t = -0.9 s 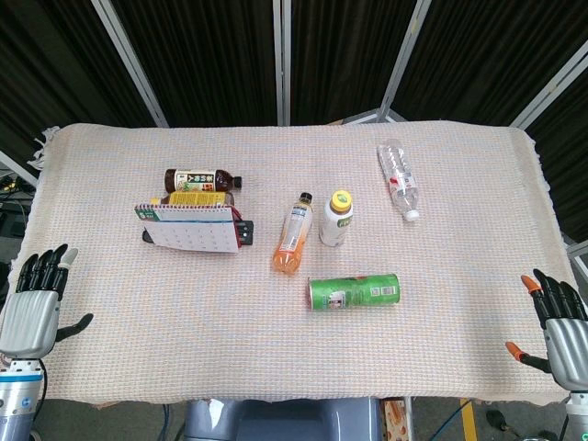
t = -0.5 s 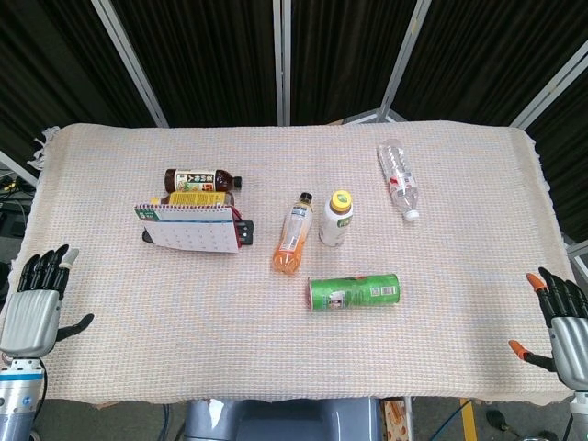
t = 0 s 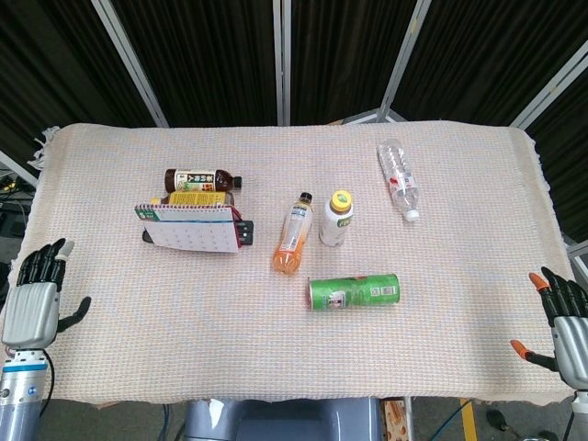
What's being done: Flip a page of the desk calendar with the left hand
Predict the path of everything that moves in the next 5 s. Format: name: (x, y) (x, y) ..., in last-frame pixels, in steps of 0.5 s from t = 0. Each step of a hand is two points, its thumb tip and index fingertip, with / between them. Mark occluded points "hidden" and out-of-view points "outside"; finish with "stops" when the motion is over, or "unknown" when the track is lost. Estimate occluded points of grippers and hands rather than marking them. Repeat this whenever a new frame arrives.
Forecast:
spiral-bound desk calendar: (190, 227) (190, 227) (190, 227) (191, 227) (195, 227) (196, 227) (193, 206) (196, 201) (197, 203) (196, 222) (196, 222)
left robot hand: (88, 299)/(72, 243) (115, 282)/(112, 245) (137, 273)/(138, 246) (149, 270)/(148, 244) (163, 263)/(164, 238) (172, 254)/(176, 238) (163, 236)/(166, 201) (166, 231)/(162, 181) (168, 243)/(164, 186) (171, 240)/(166, 184) (152, 248)/(142, 188)

